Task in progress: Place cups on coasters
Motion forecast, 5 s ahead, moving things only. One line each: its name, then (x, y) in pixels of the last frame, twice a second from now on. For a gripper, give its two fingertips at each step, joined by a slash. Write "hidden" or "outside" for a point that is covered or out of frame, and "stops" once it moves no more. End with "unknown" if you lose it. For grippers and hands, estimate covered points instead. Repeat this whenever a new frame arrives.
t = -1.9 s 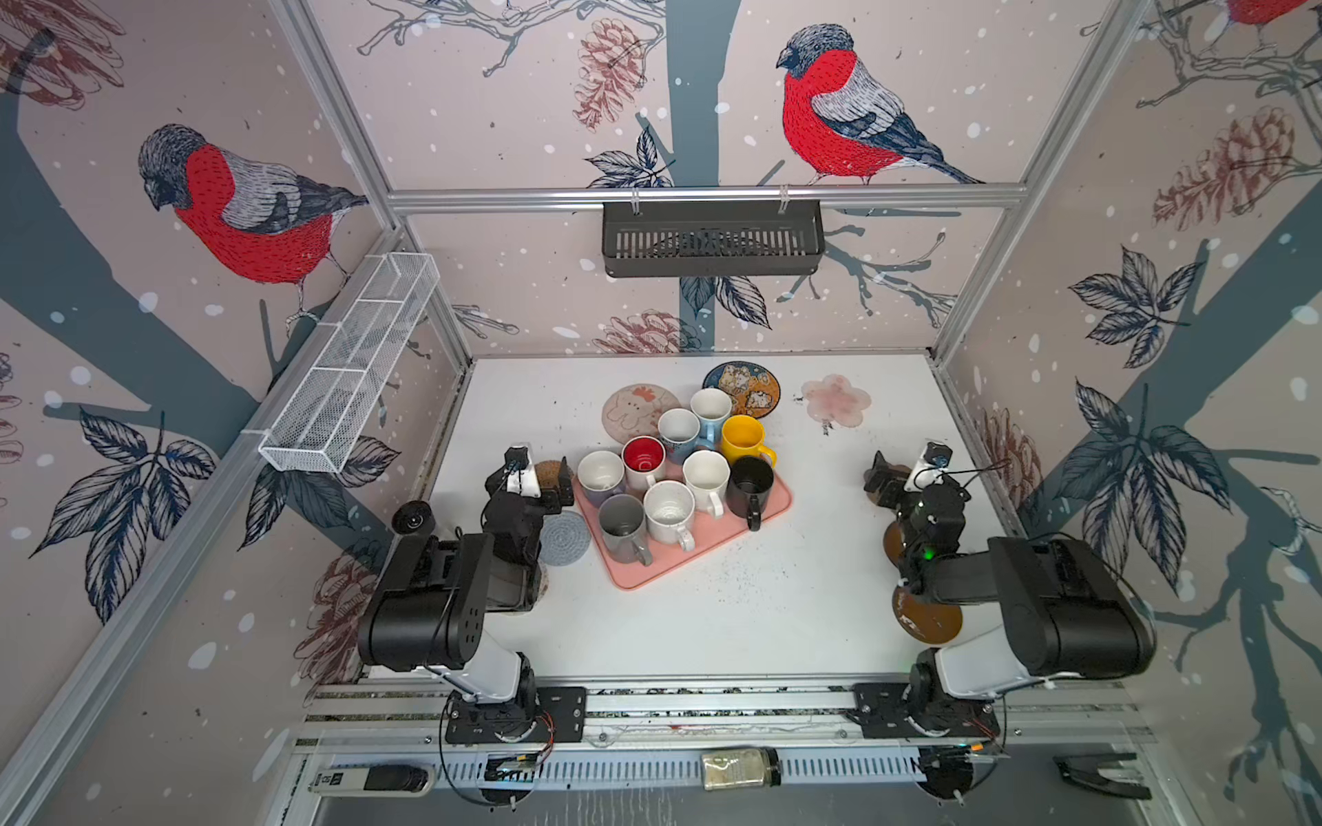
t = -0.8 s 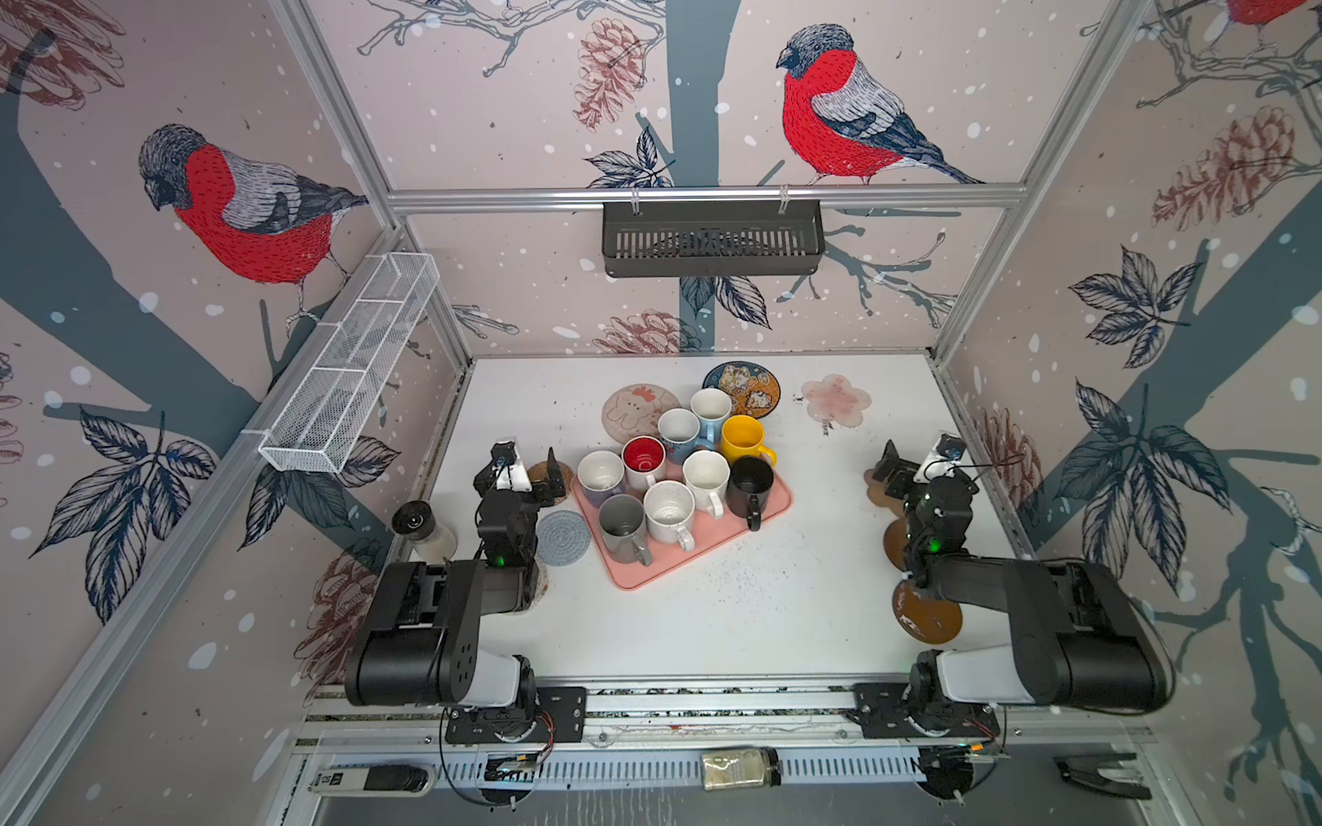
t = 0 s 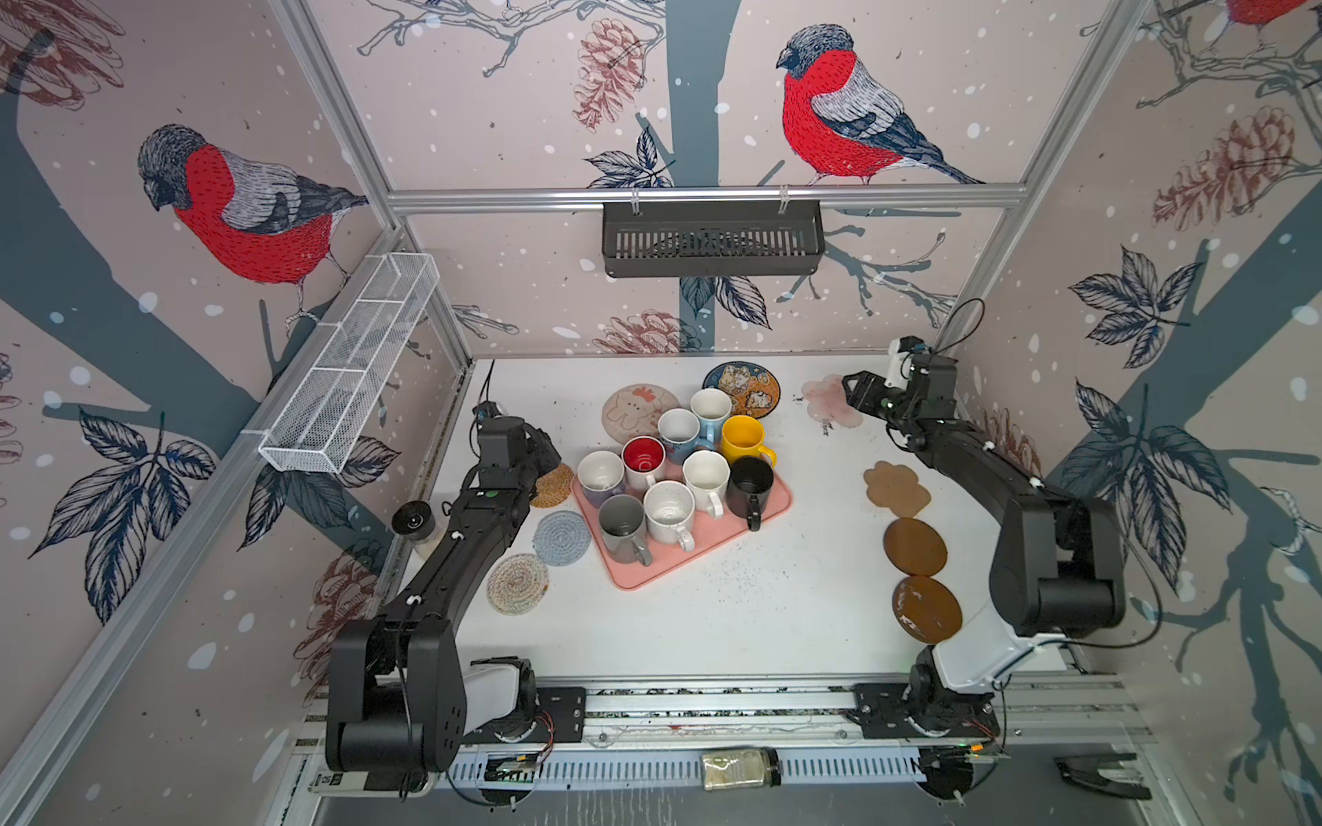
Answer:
pink tray: (682, 508) (682, 508) (682, 508) (682, 508) (683, 506) (687, 504) (701, 510) (715, 528) (722, 545) (724, 555) (726, 566)
lavender mug: (601, 477) (601, 477) (601, 477) (601, 477) (604, 472) (607, 468) (626, 463) (645, 471) (653, 483) (655, 493) (656, 502)
mug with red interior: (644, 463) (644, 463) (644, 463) (644, 463) (648, 459) (652, 457) (671, 460) (690, 475) (699, 491) (700, 502) (702, 512)
blue patterned mug: (680, 436) (680, 436) (680, 436) (680, 436) (683, 433) (687, 432) (708, 437) (732, 457) (744, 475) (746, 484) (747, 494)
light blue mug with white interior: (711, 413) (711, 413) (711, 413) (711, 413) (714, 413) (720, 415) (746, 423) (772, 447) (786, 469) (789, 479) (792, 489)
yellow mug: (744, 442) (744, 442) (744, 442) (741, 442) (740, 442) (743, 445) (760, 458) (779, 487) (789, 511) (790, 522) (791, 534)
gray mug: (624, 529) (624, 529) (624, 529) (624, 529) (624, 526) (622, 523) (632, 521) (639, 532) (643, 548) (643, 562) (644, 575)
white speckled mug: (669, 512) (669, 512) (669, 512) (669, 512) (669, 511) (669, 510) (679, 513) (689, 533) (695, 553) (696, 566) (698, 579)
plain white mug: (706, 481) (706, 481) (706, 481) (706, 481) (706, 481) (708, 481) (722, 489) (735, 515) (745, 538) (747, 550) (749, 563)
black mug: (750, 489) (750, 489) (750, 489) (750, 489) (750, 489) (751, 493) (765, 507) (779, 539) (788, 565) (791, 578) (794, 591)
robot's left gripper: (523, 449)/(548, 435) (553, 496)/(571, 484) (563, 499)/(575, 491) (568, 501)/(578, 495) (575, 489)/(578, 487) (578, 483)/(580, 482) (596, 476)/(598, 475) (615, 478)/(617, 477) (623, 496)/(625, 496) (622, 511)/(624, 511) (622, 515)/(628, 514)
robot's right gripper: (845, 380)/(868, 388) (772, 399)/(781, 400) (754, 424)/(762, 424) (747, 436)/(757, 436) (743, 439)/(750, 439) (749, 442)/(750, 442) (771, 457)/(773, 457) (796, 488)/(797, 488) (810, 515)/(812, 515) (814, 531)/(815, 532) (804, 533)/(822, 538)

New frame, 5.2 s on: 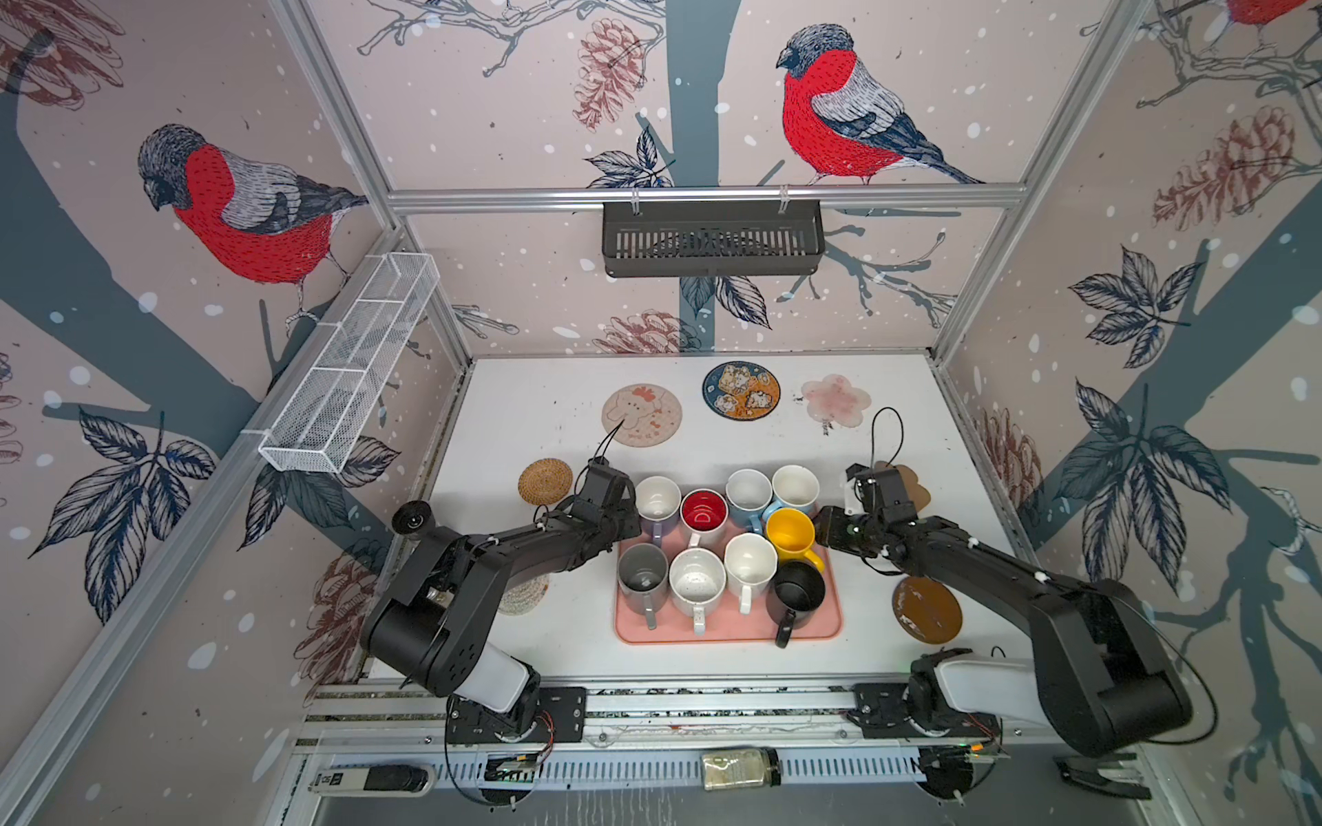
robot's left gripper: (620, 518)/(634, 515) (588, 497)/(623, 487) (578, 428)/(608, 420) (590, 403)/(606, 398) (597, 418)/(609, 414) (605, 415)/(610, 413) (605, 413)/(607, 412) (579, 409)/(590, 405) (536, 438)/(567, 426) (531, 488)/(552, 479) (538, 486)/(554, 479)
robot's right gripper: (808, 527)/(829, 533) (829, 510)/(858, 522) (856, 434)/(886, 449) (822, 373)/(844, 383) (805, 368)/(826, 377) (803, 375)/(823, 384) (803, 378)/(823, 386) (799, 379)/(821, 388) (777, 392)/(802, 399) stops

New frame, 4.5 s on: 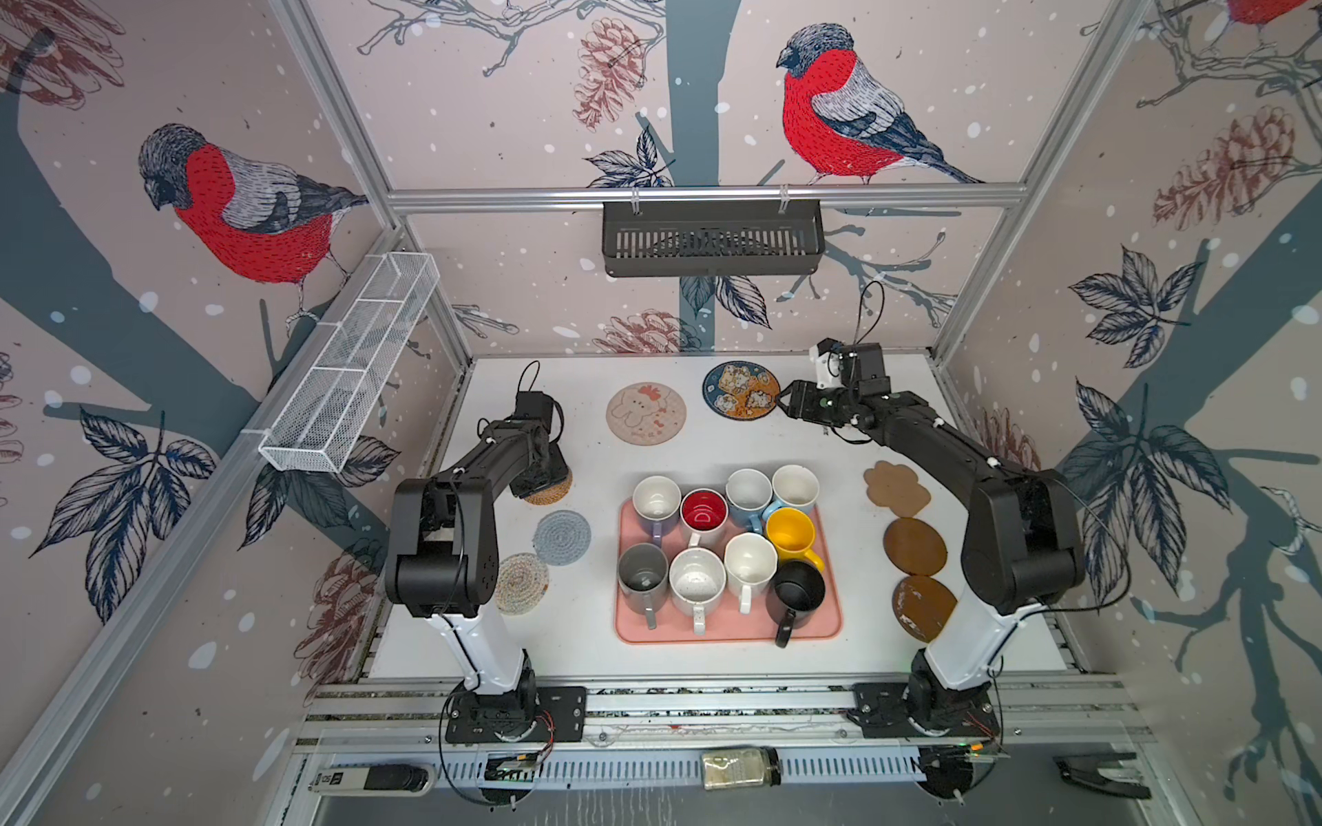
tan woven coaster: (545, 481) (548, 472) (554, 455) (568, 422) stops
robot's left gripper: (531, 488)/(552, 479) (538, 486)/(554, 479) (544, 460)/(560, 454) (561, 418)/(576, 412) (562, 404)/(585, 395) (627, 390)/(649, 386) (637, 402)/(657, 399) (613, 394)/(635, 388) stops
robot's right gripper: (775, 399)/(796, 404) (777, 396)/(798, 401) (777, 396)/(798, 401) (776, 393)/(797, 398) (778, 395)/(799, 400) (783, 404)/(805, 409) (778, 407)/(800, 412) (773, 396)/(797, 402) (779, 365)/(800, 373) (766, 380)/(783, 388) (757, 379)/(772, 386)

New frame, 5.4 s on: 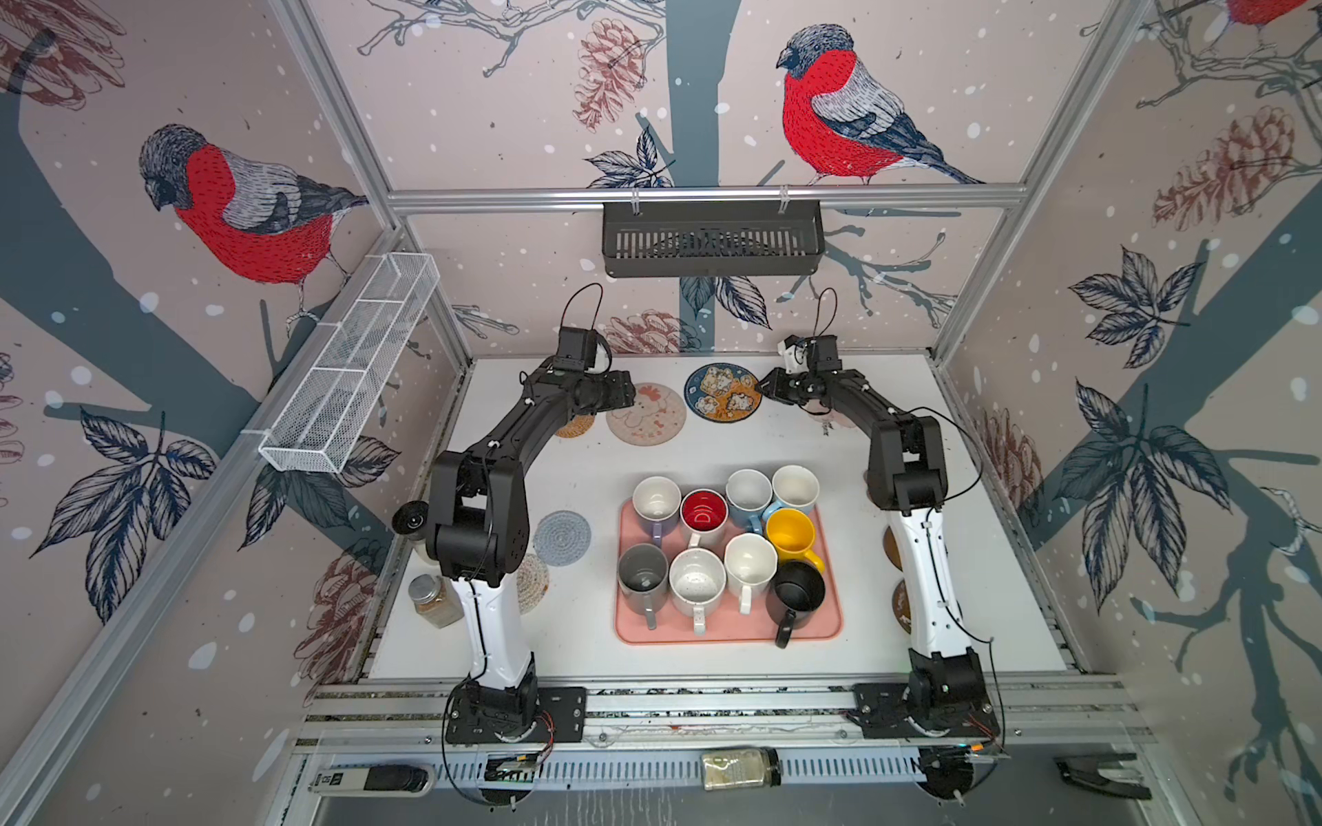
robot's left gripper: (604, 397)/(635, 391) (603, 397)/(633, 392) (602, 390)/(632, 385) (651, 377)/(676, 375) (678, 389)/(701, 388) (688, 391)/(707, 390) (697, 398)/(699, 398) (704, 406)/(715, 406) (698, 404)/(721, 403) (696, 392)/(723, 393) (672, 377)/(710, 379)
robot's right gripper: (753, 388)/(760, 391) (760, 393)/(760, 393) (757, 390)/(780, 394) (743, 384)/(763, 387) (739, 391)/(755, 392) (736, 399)/(746, 400) (750, 402)/(759, 404) (753, 404)/(764, 408) (755, 404)/(766, 408) (760, 404)/(771, 407) (767, 373)/(784, 378)

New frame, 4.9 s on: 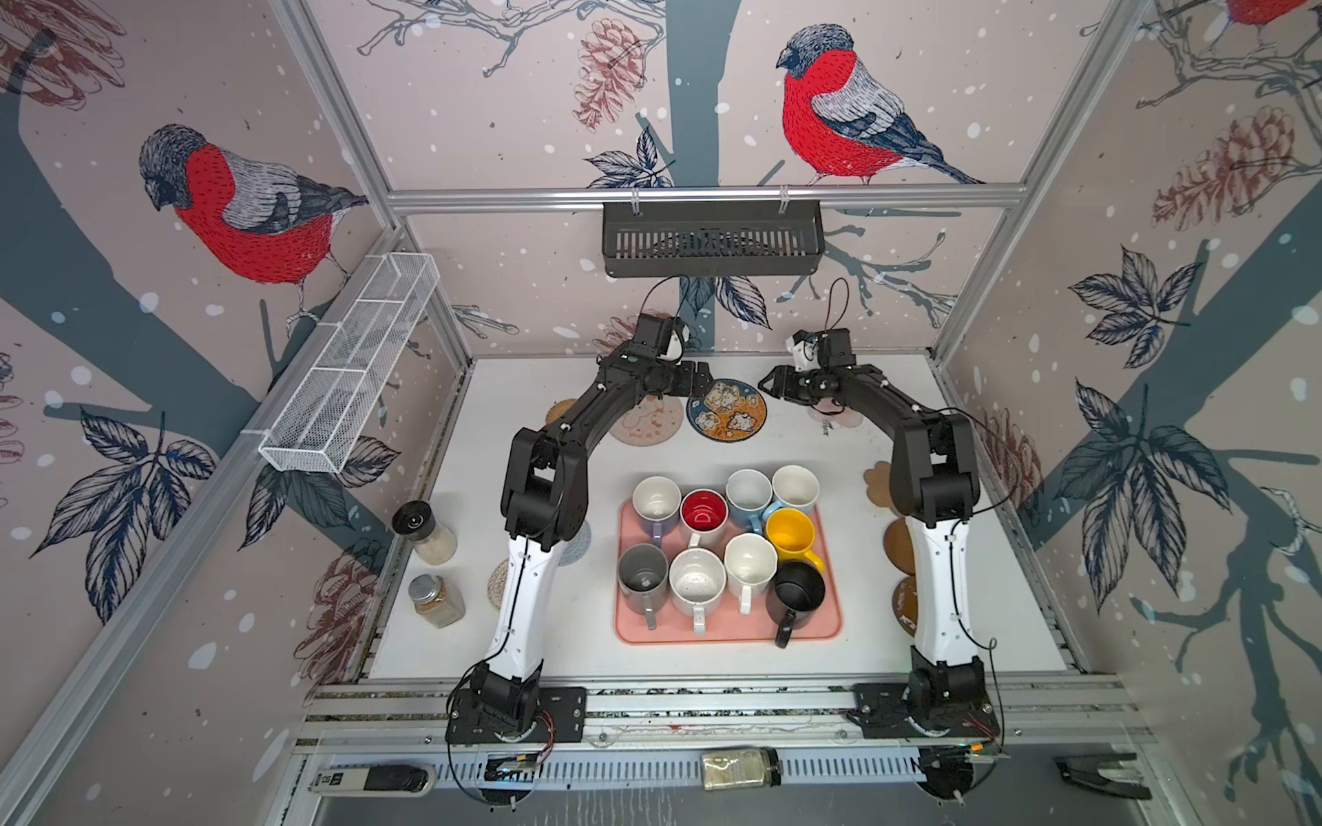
pink flower coaster: (834, 401) (834, 401) (834, 401) (832, 402) (822, 407) (812, 413) stops
robot's left gripper: (676, 380)/(713, 382) (666, 391)/(703, 393) (657, 391)/(698, 393) (649, 392)/(690, 393) (645, 387)/(686, 387) (643, 389)/(685, 390) (642, 385)/(684, 385) (622, 417)/(667, 413) (617, 467)/(663, 466) stops
robot's right gripper: (758, 386)/(775, 390) (823, 373)/(847, 385) (852, 376)/(876, 390) (839, 380)/(859, 390) (827, 392)/(848, 395) (820, 403)/(839, 405) (818, 403)/(846, 405) (849, 419)/(887, 430) (871, 485)/(918, 507) (874, 488)/(919, 511) (866, 463)/(910, 482)

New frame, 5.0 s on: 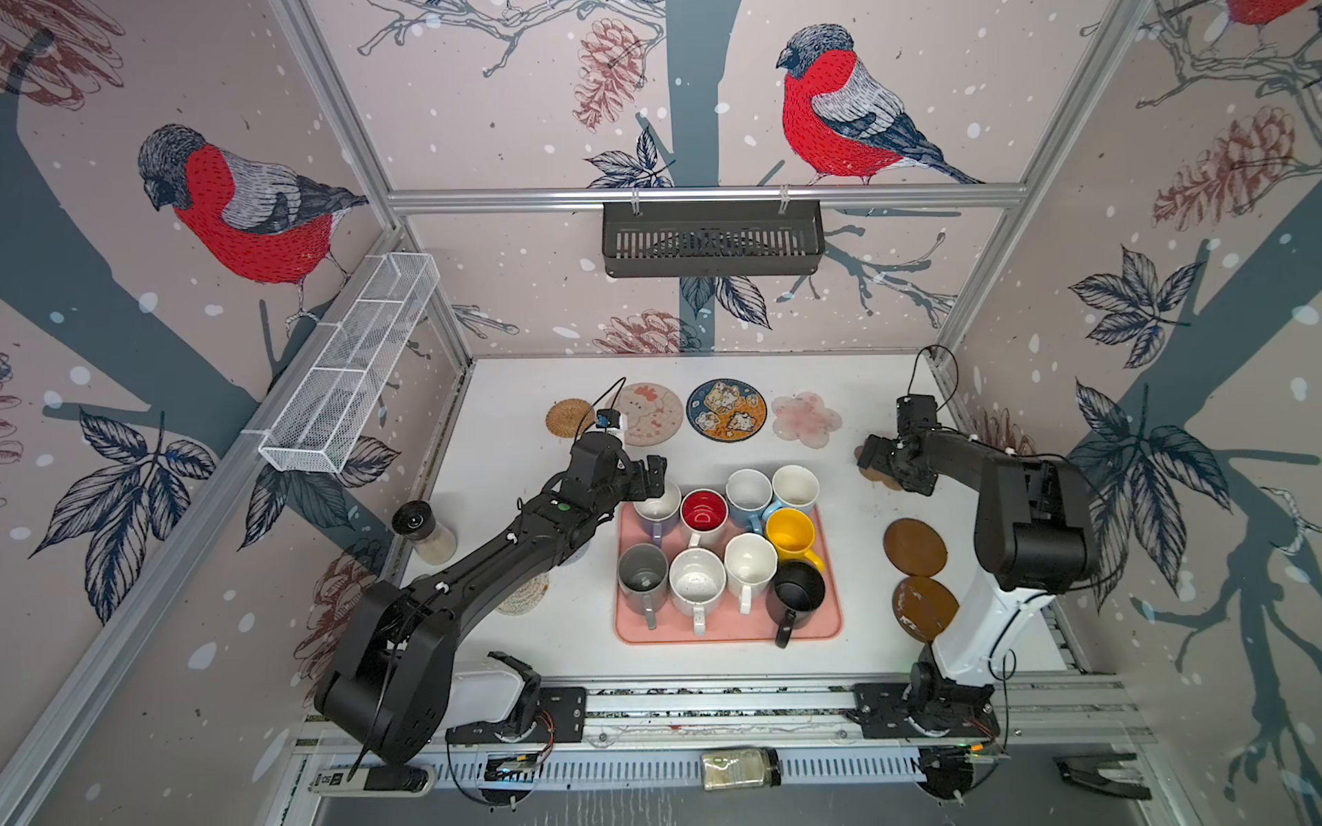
paw-shaped cork coaster: (886, 465) (880, 430) stops
round brown coaster: (915, 547) (915, 547) (915, 547) (915, 547) (915, 547) (915, 547) (915, 547) (915, 547) (913, 546) (899, 529) (890, 504)
robot's right gripper: (866, 464)/(910, 482) (863, 431)/(904, 448) (859, 418)/(901, 434) (867, 426)/(915, 443) (873, 510)/(918, 533) (894, 532)/(918, 550) (897, 522)/(911, 532) (882, 505)/(928, 536) (894, 534)/(936, 572) (881, 513)/(924, 549) (878, 484)/(917, 515)

